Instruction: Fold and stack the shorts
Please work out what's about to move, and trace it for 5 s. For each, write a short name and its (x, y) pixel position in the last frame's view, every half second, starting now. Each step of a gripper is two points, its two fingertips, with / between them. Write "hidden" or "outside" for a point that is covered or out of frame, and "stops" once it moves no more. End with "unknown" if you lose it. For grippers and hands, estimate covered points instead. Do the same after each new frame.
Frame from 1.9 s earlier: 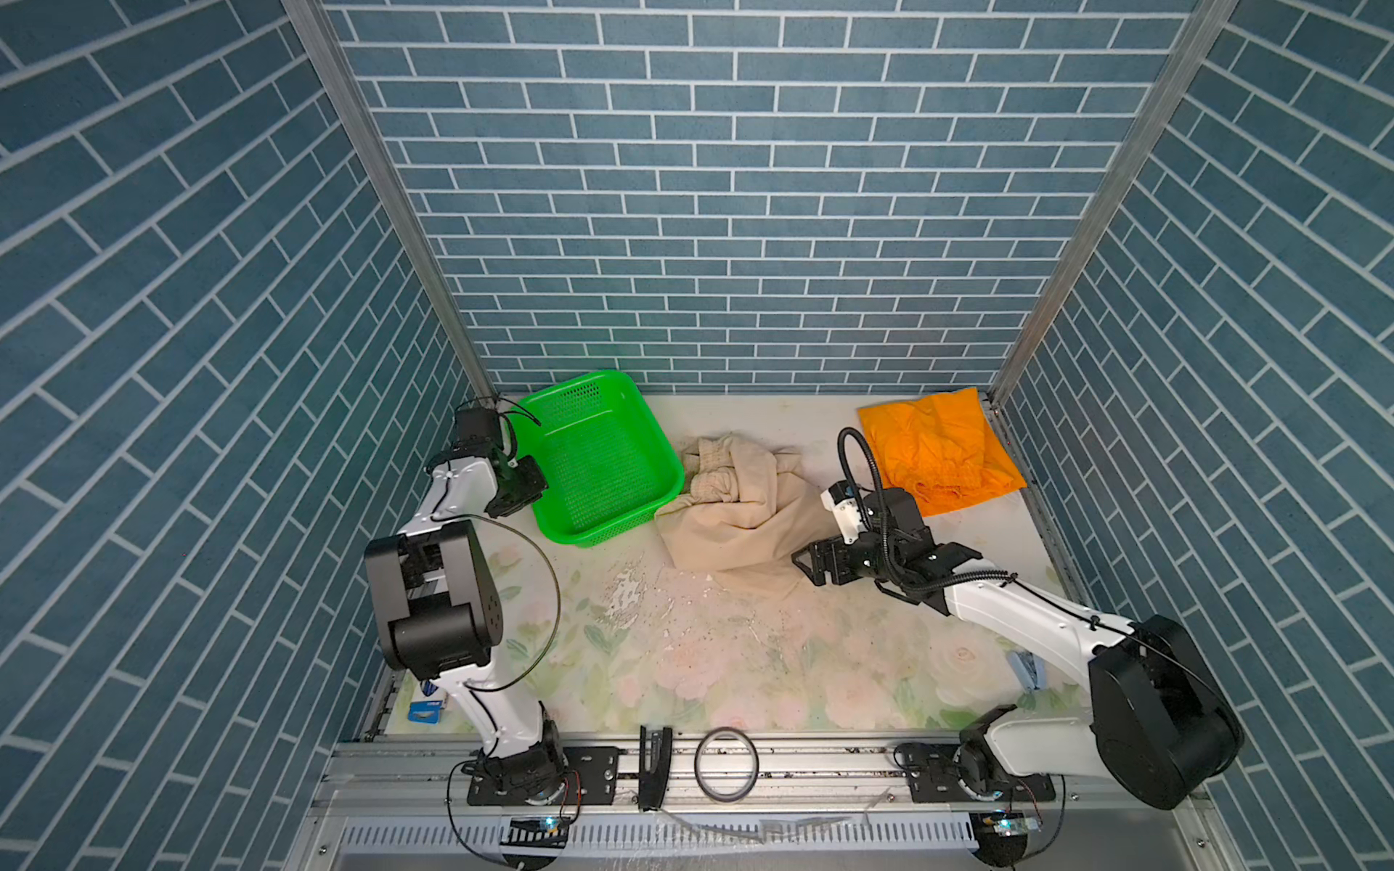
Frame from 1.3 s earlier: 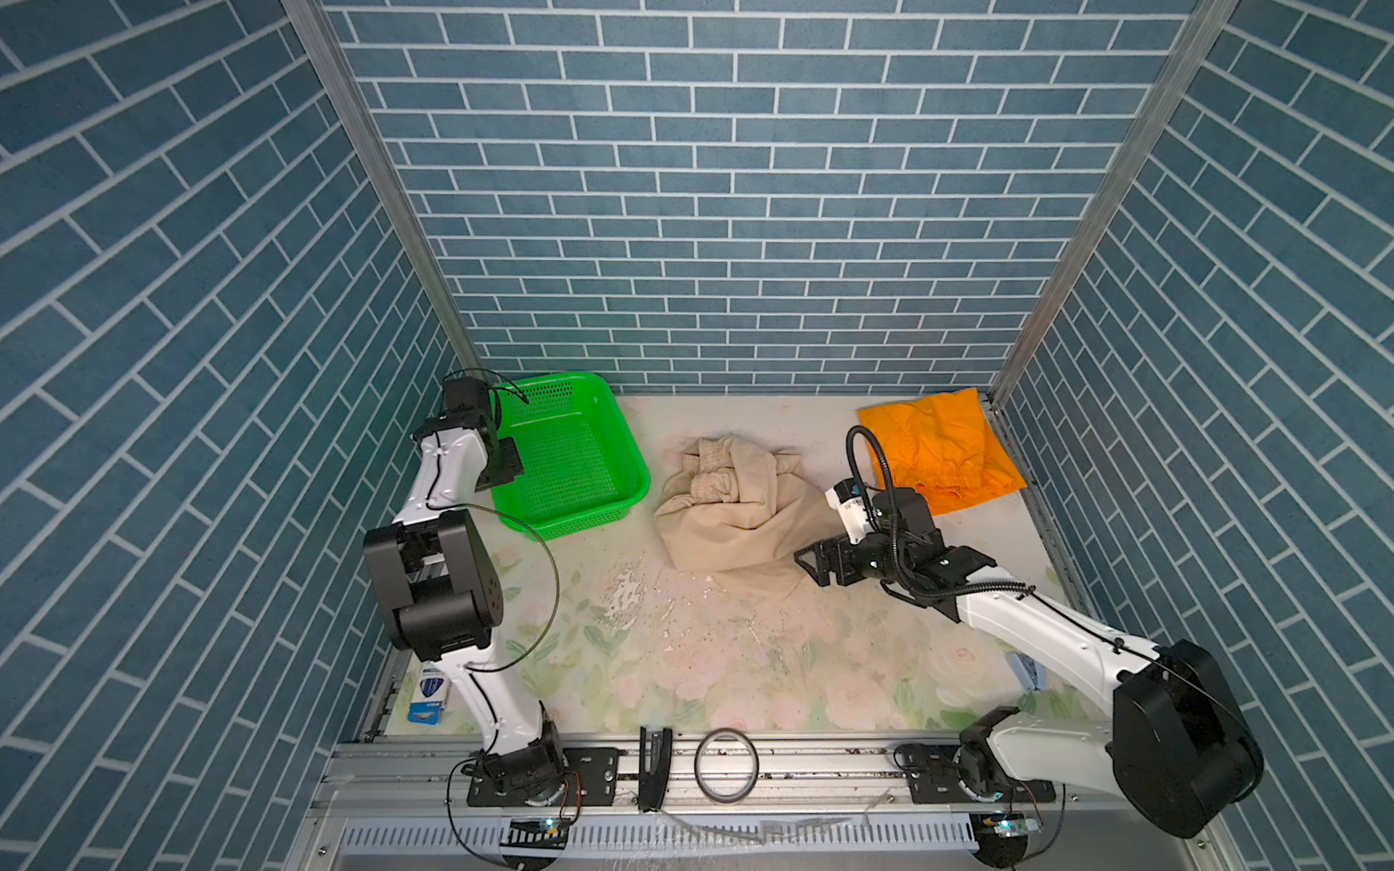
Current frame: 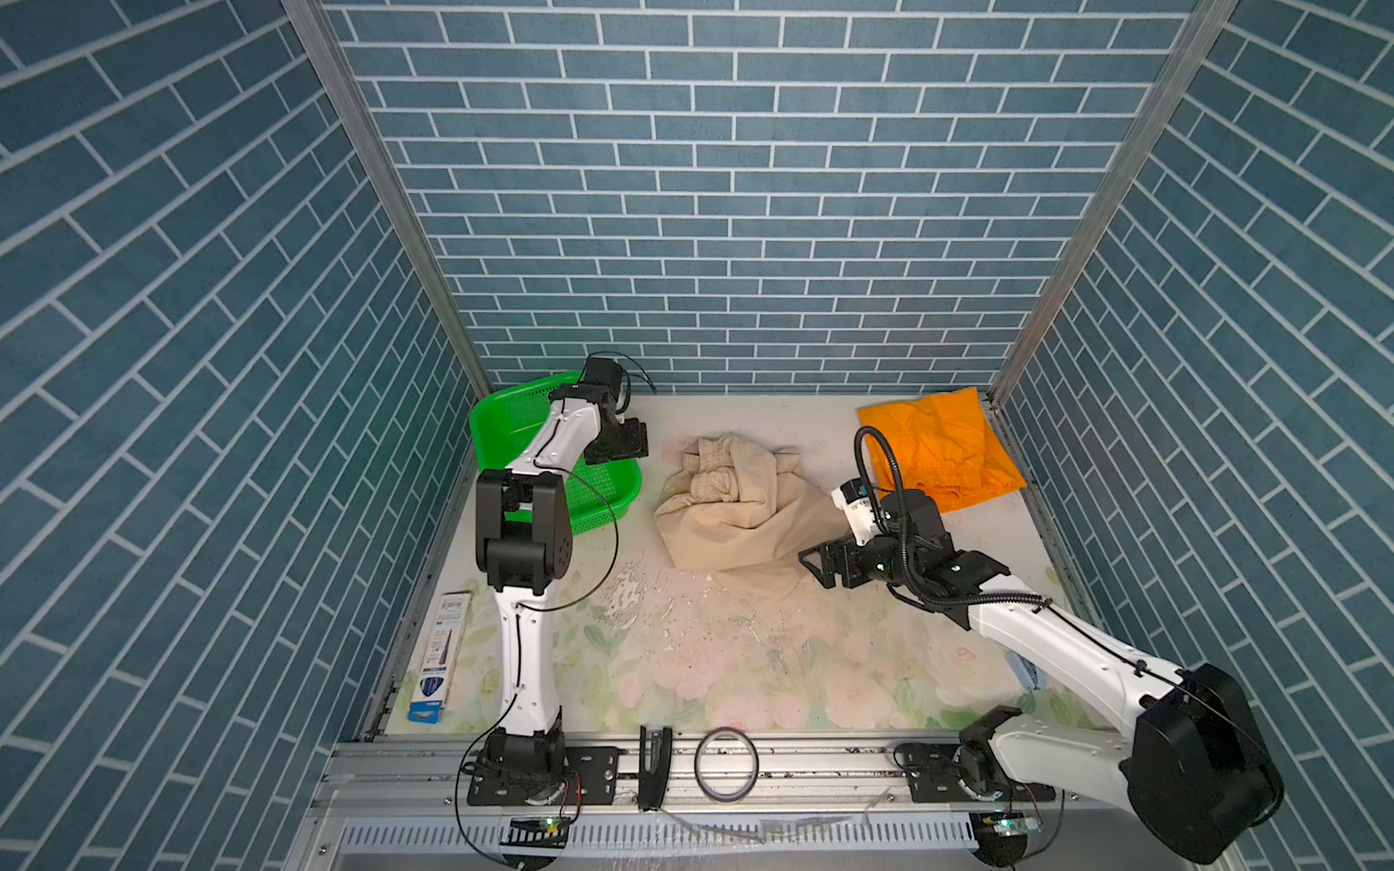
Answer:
green plastic basket: (553, 453) (533, 456) stops
beige drawstring shorts: (743, 514) (743, 514) (744, 514) (748, 519) (756, 532) (765, 545) stops
robot's left gripper: (609, 458)/(643, 452) (598, 494)/(617, 494) (585, 506)/(596, 508) (575, 494)/(599, 499) (562, 461)/(606, 464) (640, 495)/(682, 500) (666, 494)/(703, 505) (696, 493)/(721, 505) (724, 488)/(725, 488) (723, 457)/(744, 471) (727, 488)/(748, 501)
robot's right gripper: (800, 557)/(837, 545) (792, 550)/(830, 538) (750, 500)/(788, 484) (727, 475)/(753, 461) (748, 479)/(749, 479) (826, 527)/(849, 519) (801, 564)/(827, 542) (784, 562)/(807, 543) (823, 521)/(825, 520) (828, 537)/(829, 536) (825, 540)/(826, 539)

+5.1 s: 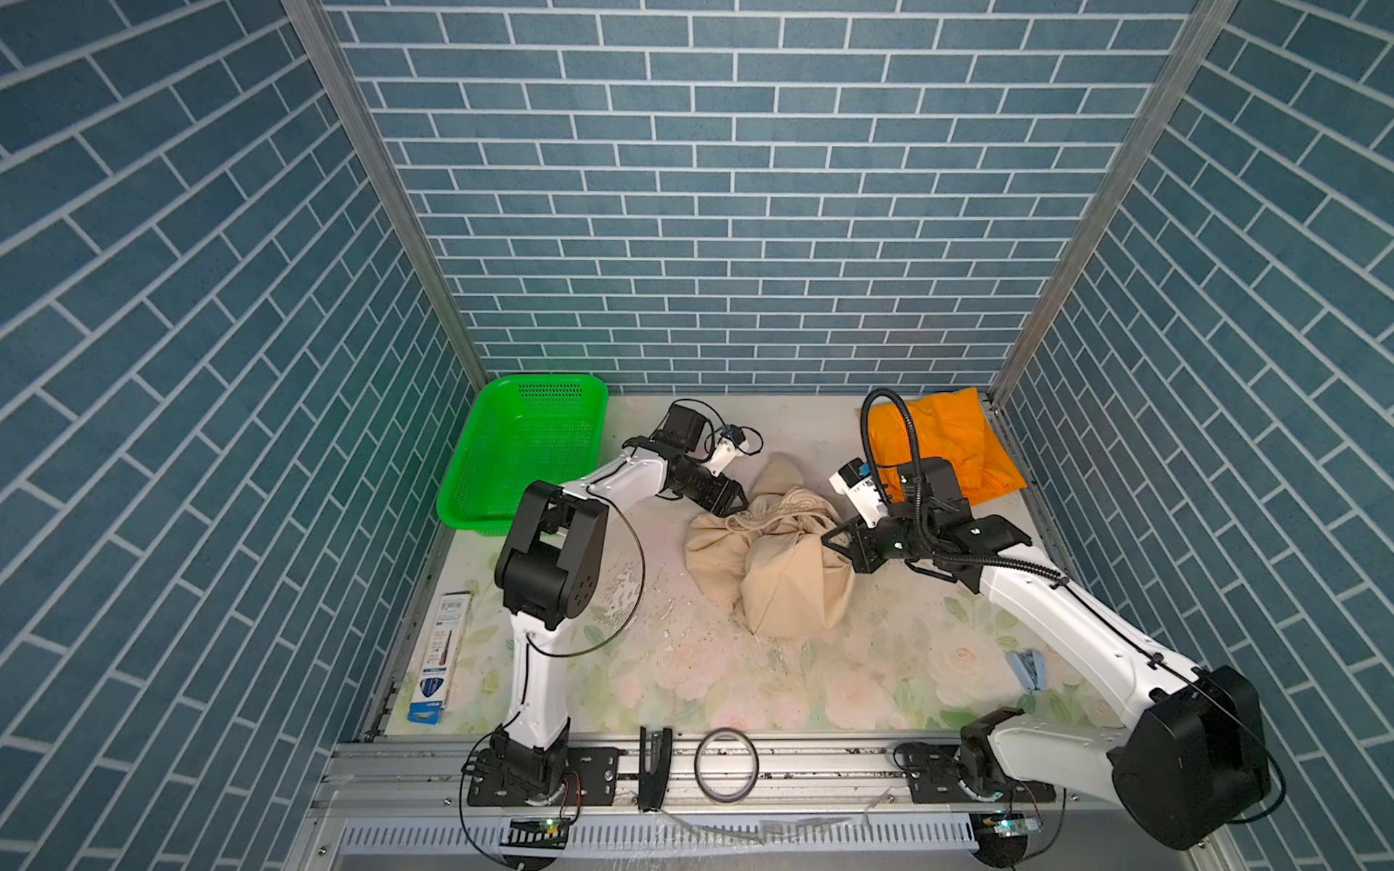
beige drawstring shorts: (773, 551) (773, 551) (773, 551) (773, 551) (773, 551) (772, 537) (764, 501) (757, 520) (749, 540) stops
robot's left gripper: (725, 491)/(747, 505) (709, 481)/(735, 497) (711, 494)/(734, 509) (715, 507)/(733, 520) (737, 510)/(738, 510) (715, 445)/(717, 446) (677, 422)/(679, 423) (679, 483)/(681, 484) (676, 478)/(677, 478) stops
robot's right gripper: (825, 539)/(826, 538) (824, 540)/(825, 539) (824, 541)/(825, 541) (824, 539)/(825, 539) (826, 542)/(827, 541) (840, 517)/(842, 517) (839, 482)/(844, 479) (808, 569)/(825, 557) (808, 561)/(827, 547) (800, 548)/(813, 538) (812, 524)/(813, 524)

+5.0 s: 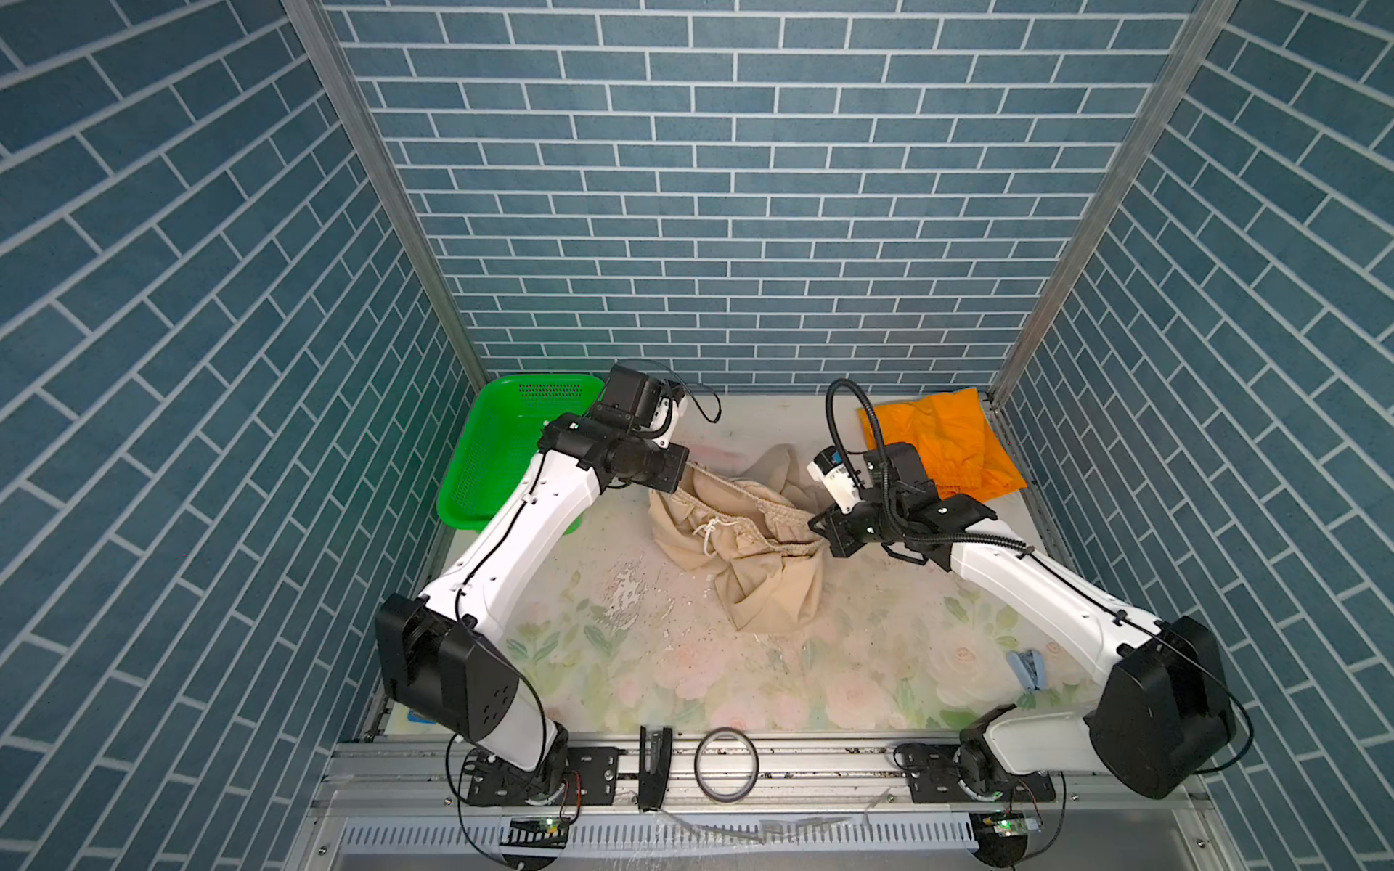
beige drawstring shorts: (747, 536) (755, 508) (738, 526) (754, 557) (767, 529) (766, 530) (762, 536) (762, 536) (762, 536) (766, 539) (775, 549)
robot's left gripper: (673, 468)/(674, 468) (640, 399)/(642, 400) (586, 414)/(588, 415) (661, 398)/(663, 399) (672, 403)/(673, 403) (633, 389)/(678, 406) (630, 368)/(680, 384) (594, 439)/(653, 448) (594, 467)/(651, 472) (602, 468)/(657, 473) (635, 457)/(683, 468)
robot's right gripper: (812, 524)/(813, 524) (880, 419)/(881, 418) (916, 412)/(917, 411) (880, 390)/(881, 389) (831, 394)/(833, 393) (818, 402)/(844, 399) (841, 371)/(877, 368) (772, 587)/(812, 573) (741, 612)/(783, 597) (749, 627)/(768, 621) (812, 638)/(813, 638)

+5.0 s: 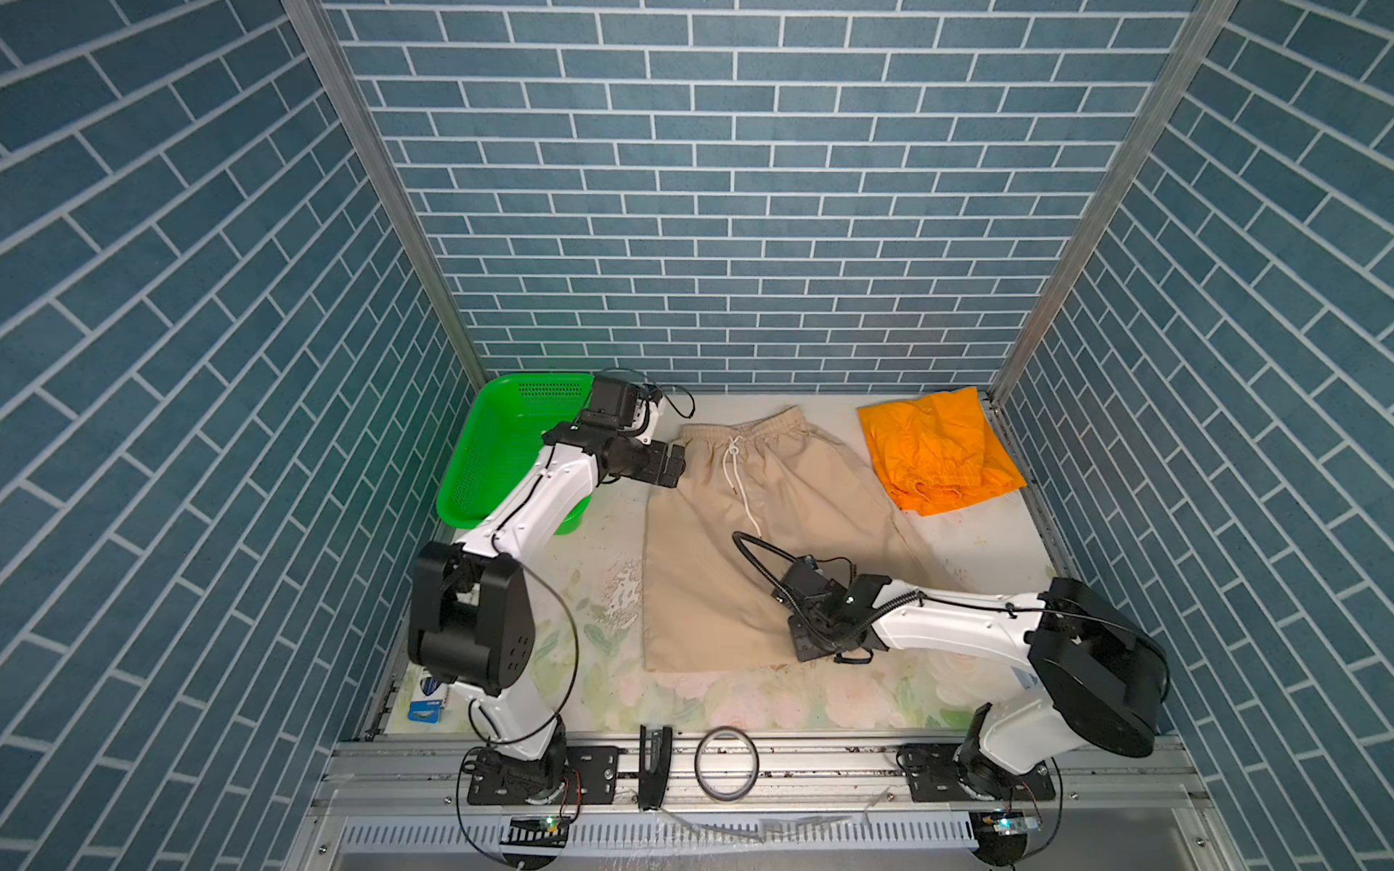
beige drawstring shorts: (775, 549) (786, 552) (769, 553) (745, 553) (741, 553) (746, 553) stops
robot's left gripper: (635, 457)/(683, 468) (676, 425)/(714, 442) (683, 456)/(698, 463) (631, 487)/(633, 487) (614, 507)/(636, 506) (617, 487)/(649, 485) (623, 509)/(653, 506) (626, 508)/(650, 506) (623, 505)/(654, 503) (620, 460)/(663, 461) (626, 460)/(669, 463)
robot's right gripper: (812, 638)/(813, 638) (842, 640)/(843, 640) (844, 641)/(845, 640) (844, 595)/(844, 594) (833, 557)/(856, 554) (910, 536)/(944, 545) (896, 522)/(904, 524) (867, 457)/(868, 456) (894, 456)/(925, 457) (869, 553)/(904, 557) (837, 602)/(863, 608)

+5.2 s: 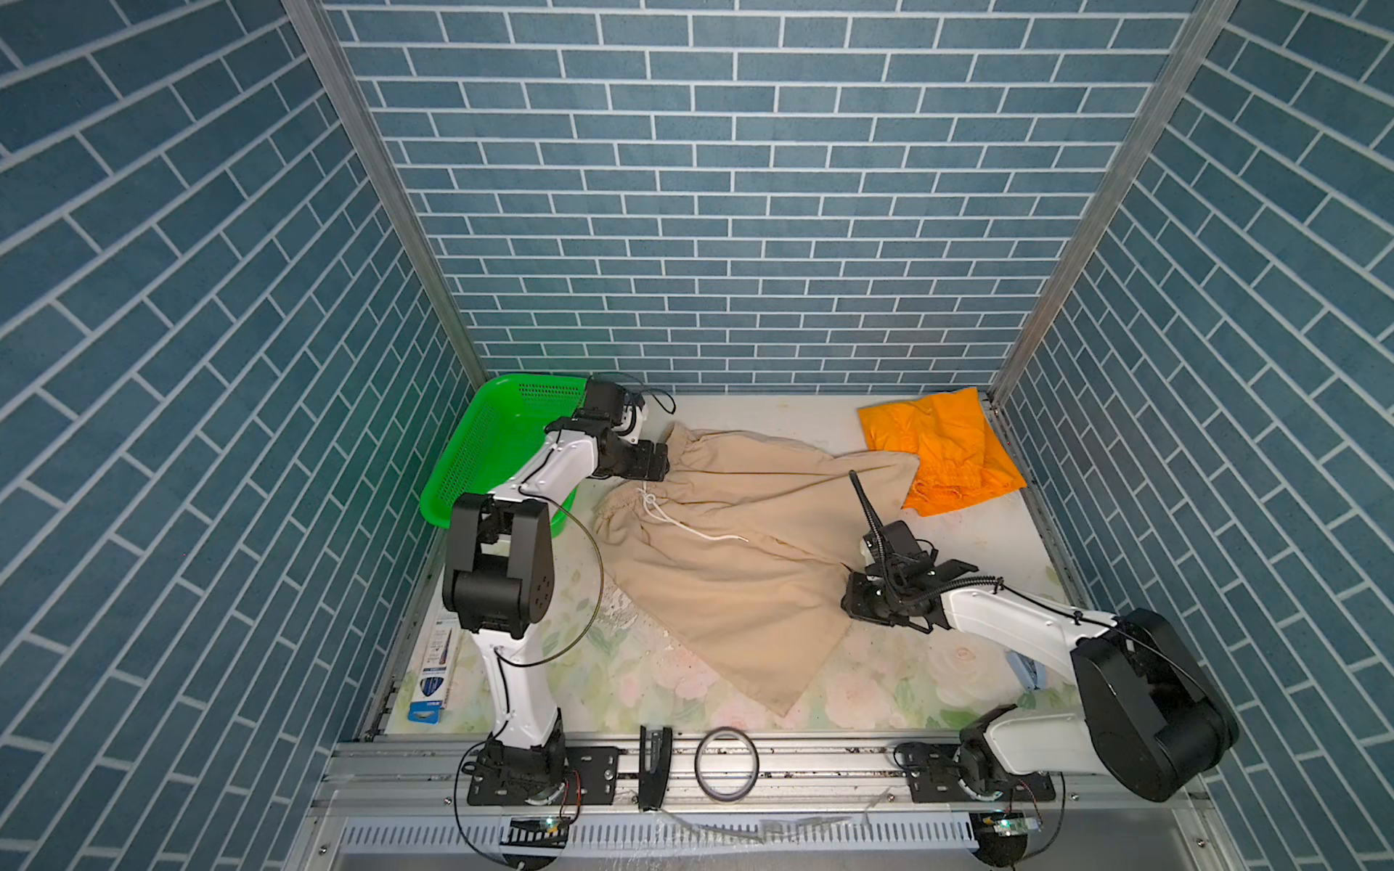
beige drawstring shorts: (754, 547) (768, 549) (782, 551) (782, 551) (782, 551) (786, 547) (791, 540) (792, 540) (791, 540) (785, 538) (781, 532)
robot's left gripper: (625, 465)/(668, 468) (621, 493)/(659, 493) (604, 523)/(644, 516) (603, 543)/(641, 530) (604, 548)/(640, 536) (621, 562)/(648, 555) (630, 548)/(632, 548) (619, 526)/(621, 526) (607, 561)/(609, 561) (634, 518)/(636, 519) (635, 496)/(637, 497)
robot's right gripper: (844, 604)/(856, 607) (900, 587)/(903, 588) (889, 596)/(911, 603) (843, 699)/(870, 698) (850, 697)/(851, 697) (855, 693)/(856, 693) (875, 667)/(876, 667) (917, 622)/(918, 621) (941, 585)/(942, 585) (924, 500)/(924, 499) (897, 465)/(898, 465)

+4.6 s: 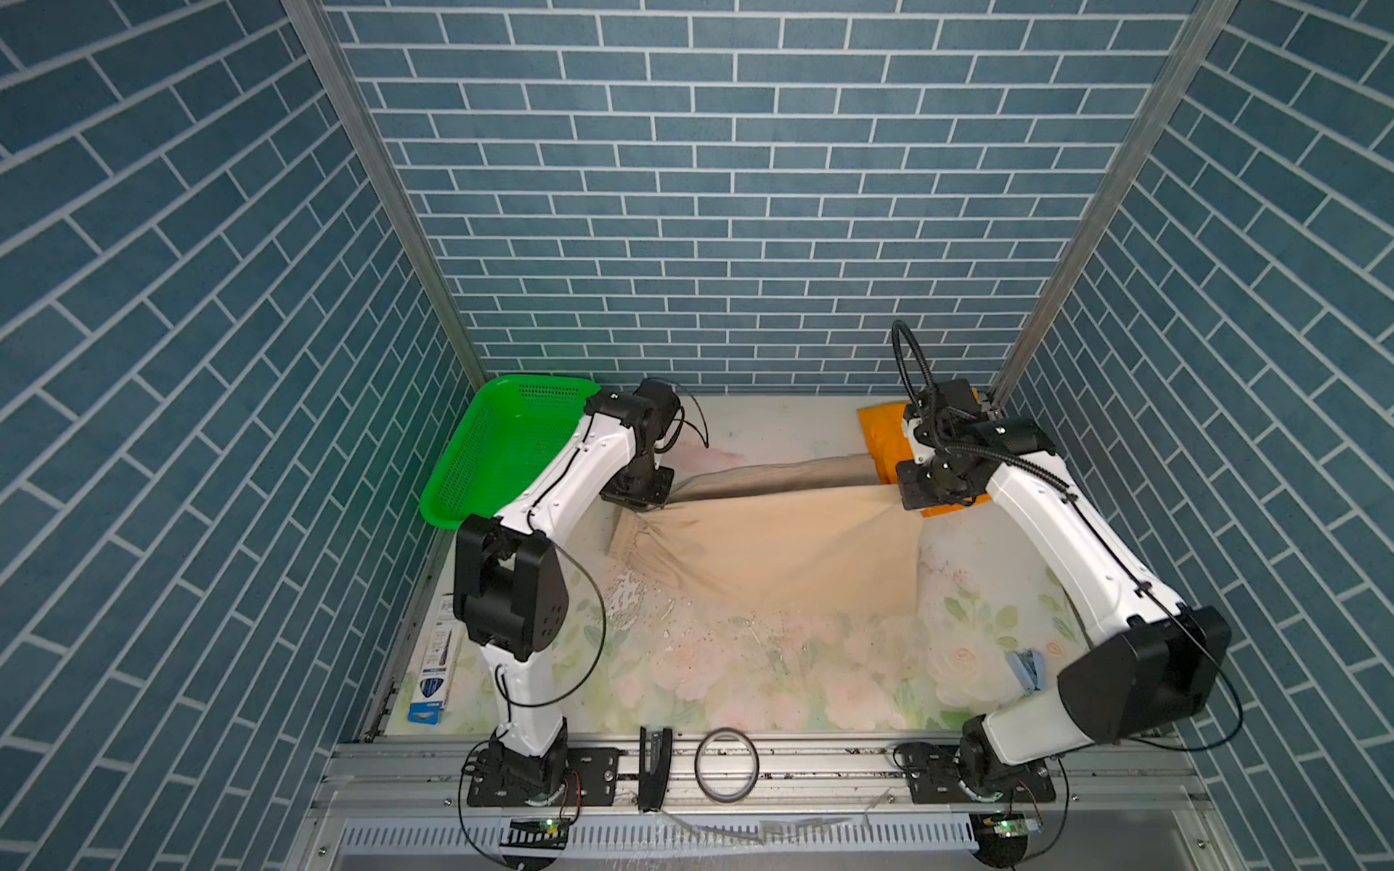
robot's left gripper: (636, 509)/(638, 510) (636, 496)/(637, 497) (635, 492)/(637, 492) (634, 485)/(636, 485) (646, 514)/(648, 514) (647, 507)/(649, 507) (591, 497)/(641, 491) (568, 503)/(619, 491) (582, 554)/(628, 536) (612, 551)/(623, 546) (611, 577)/(611, 576)
robot's right gripper: (918, 492)/(919, 492) (893, 462)/(894, 462) (883, 464)/(884, 464) (875, 456)/(875, 456) (891, 476)/(892, 475) (892, 460)/(893, 460) (875, 453)/(893, 449) (883, 478)/(912, 475) (882, 558)/(916, 565) (885, 565)/(891, 567) (897, 581)/(898, 581)

